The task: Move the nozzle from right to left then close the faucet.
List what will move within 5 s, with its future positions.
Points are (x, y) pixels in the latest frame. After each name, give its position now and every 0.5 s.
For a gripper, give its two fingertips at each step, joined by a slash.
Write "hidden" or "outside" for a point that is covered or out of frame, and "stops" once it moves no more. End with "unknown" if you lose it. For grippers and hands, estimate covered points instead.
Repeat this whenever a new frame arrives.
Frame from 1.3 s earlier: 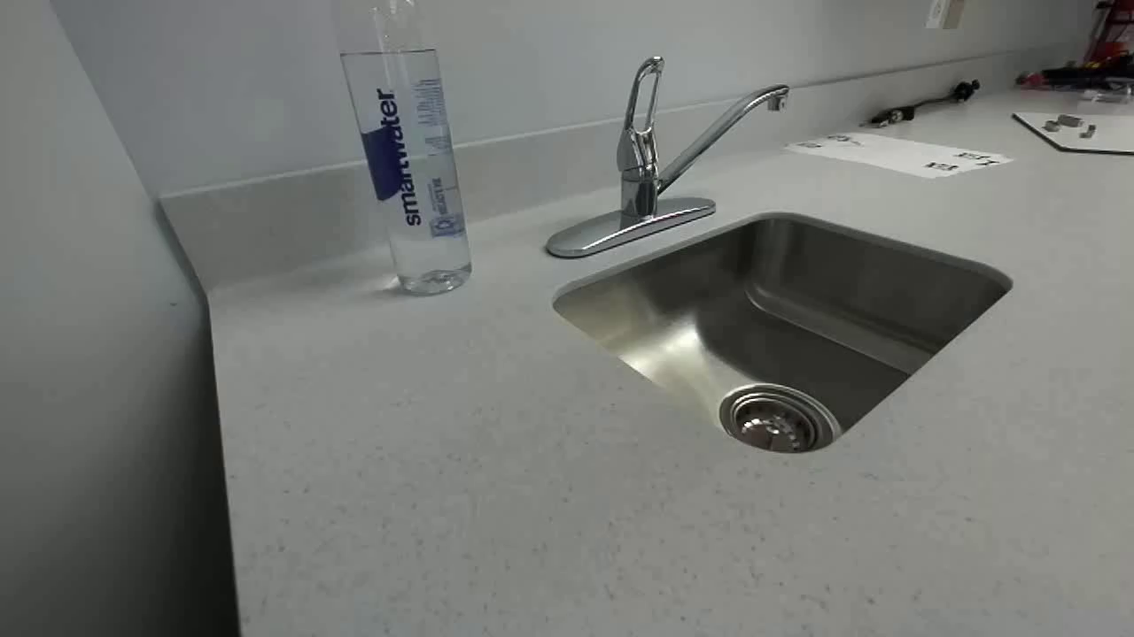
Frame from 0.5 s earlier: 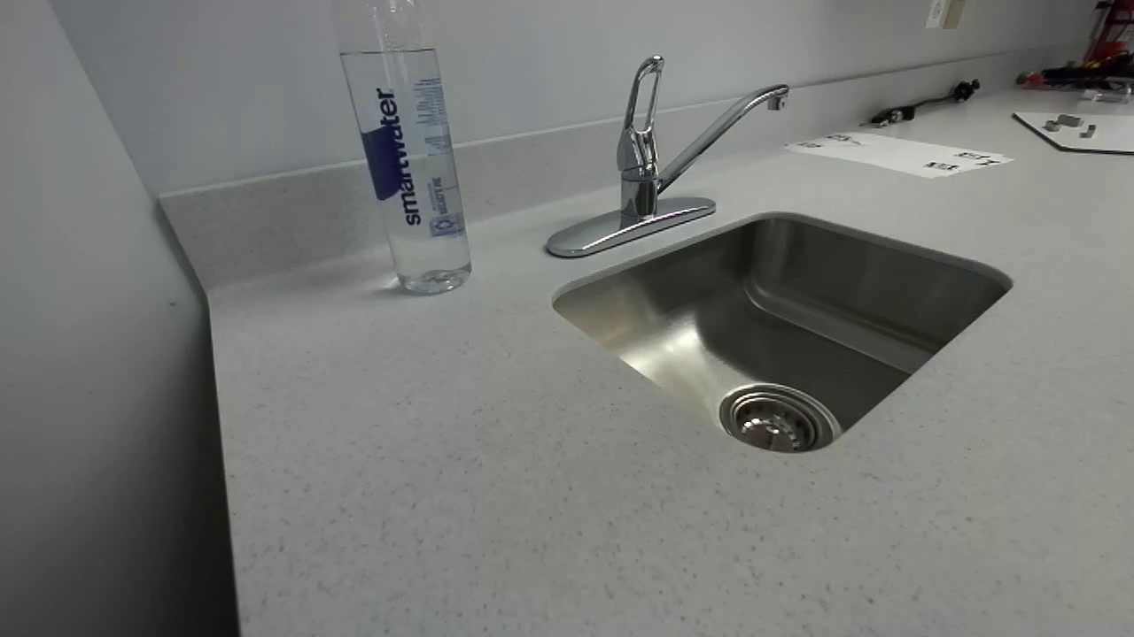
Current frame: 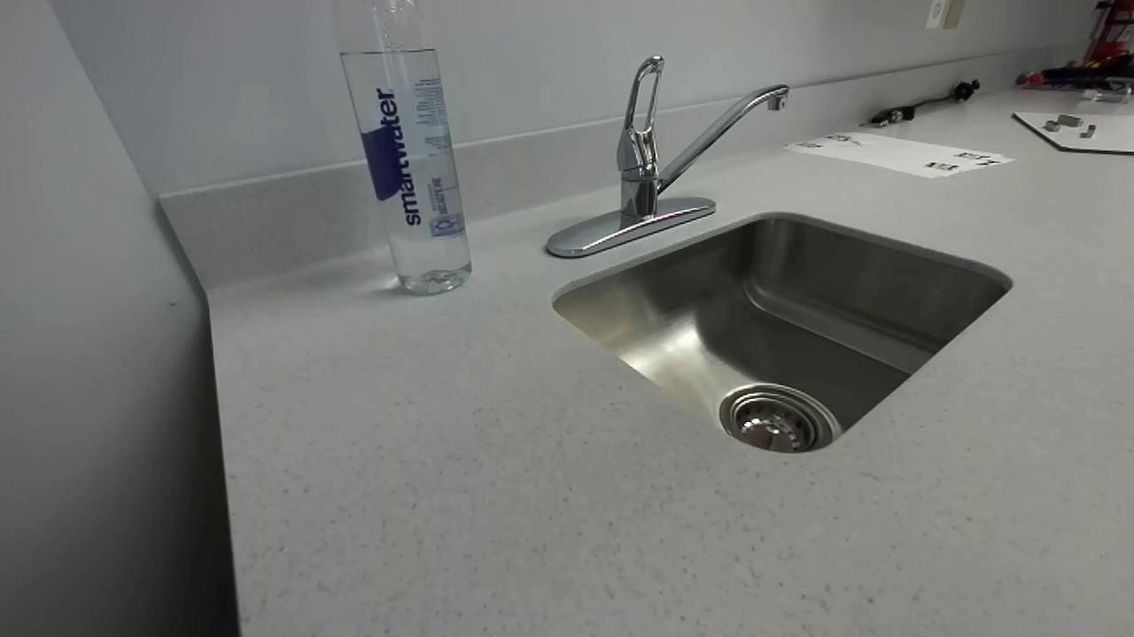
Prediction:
gripper: outside outside outside outside outside outside outside outside outside outside (787, 3)/(730, 13)

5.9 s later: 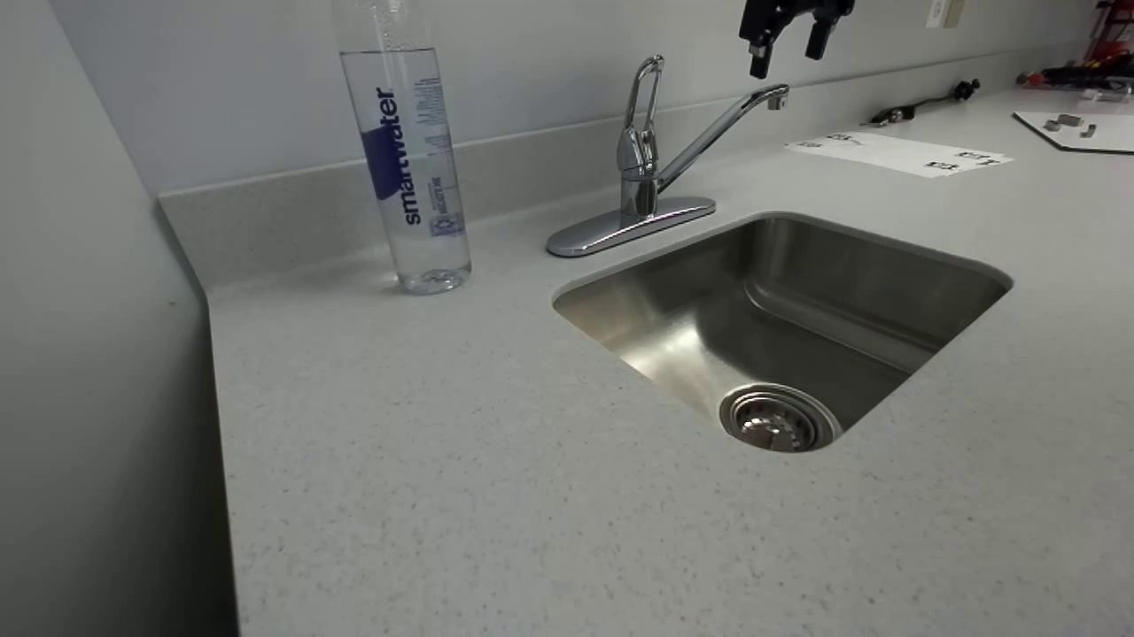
chrome faucet spout: (723, 133) (723, 133) (723, 133) (724, 133) (725, 133) (725, 133) (725, 133) (725, 133) (728, 133) (744, 136) (758, 140)
gripper: (811, 60)/(760, 78) (796, 74)/(745, 93) (792, 80)/(741, 98) (801, 76)/(750, 93) (845, 71)/(793, 87) (842, 45)/(791, 68) (826, 70)/(773, 94) (798, 68)/(744, 89) (801, 97)/(747, 119) (816, 106)/(763, 128) (842, 118)/(790, 140)

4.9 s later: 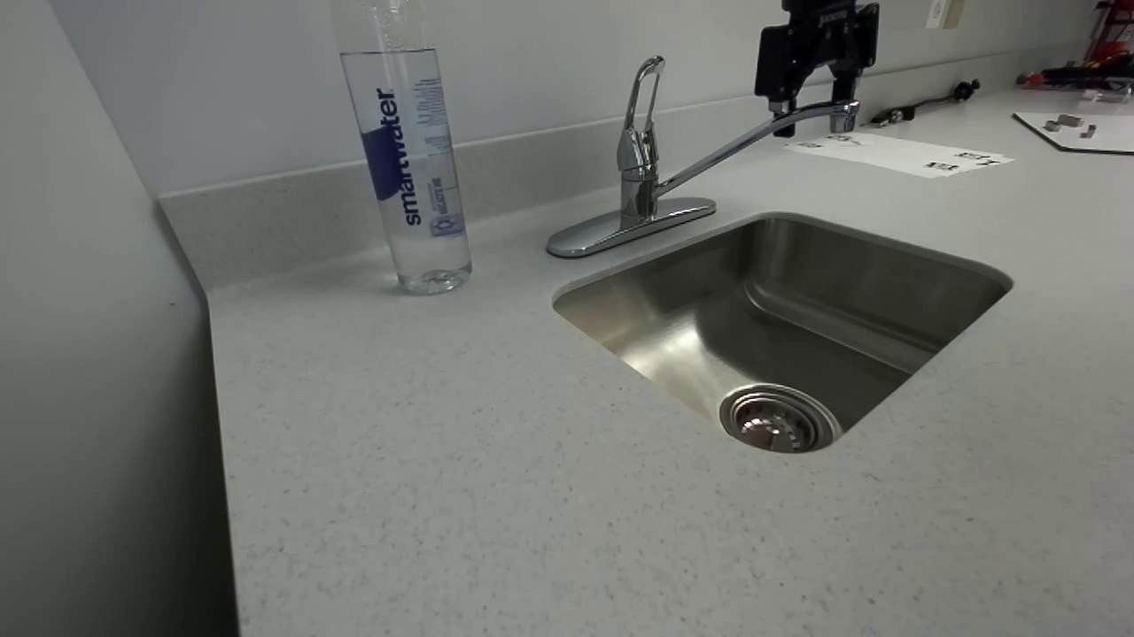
gripper: (839, 118)/(787, 140) (839, 119)/(790, 140) (825, 131)/(780, 153) (813, 137)/(768, 159) (812, 137)/(768, 160) (812, 126)/(768, 148) (810, 49)/(769, 64) (761, 16)/(742, 20) (673, 9)/(672, 9) (642, 52)/(641, 52) (635, 77)/(634, 77)

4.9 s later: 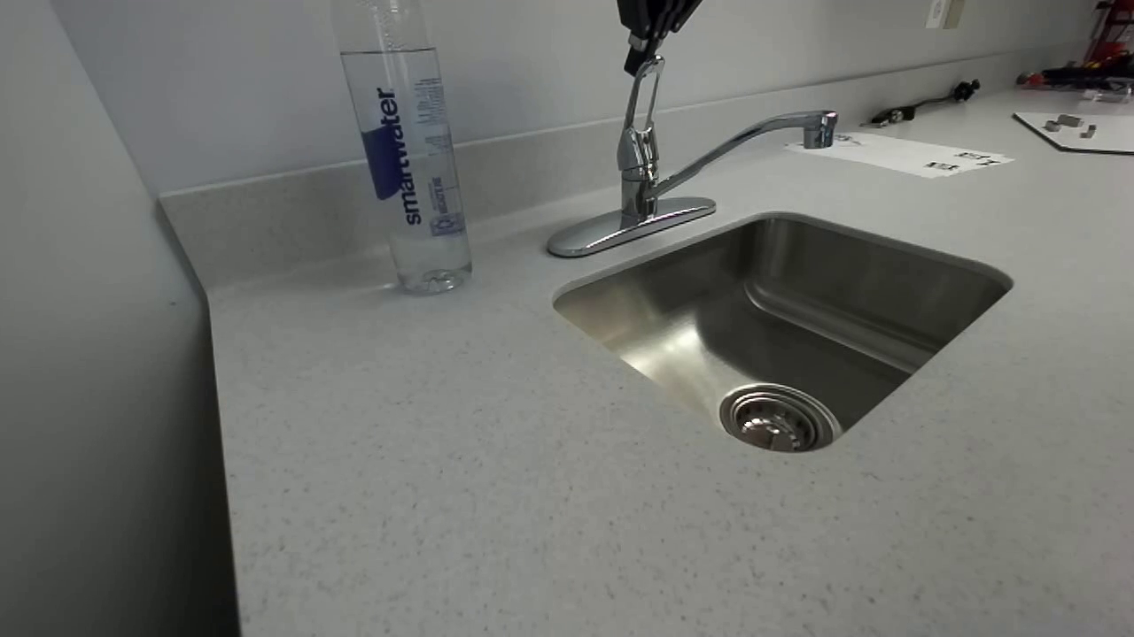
chrome faucet lever handle: (640, 115) (651, 123) (663, 133) stops
gripper: (634, 75)/(634, 75) (661, 87)/(661, 87) (735, 90)/(734, 90) (773, 79)/(773, 79) outside outside outside outside stops

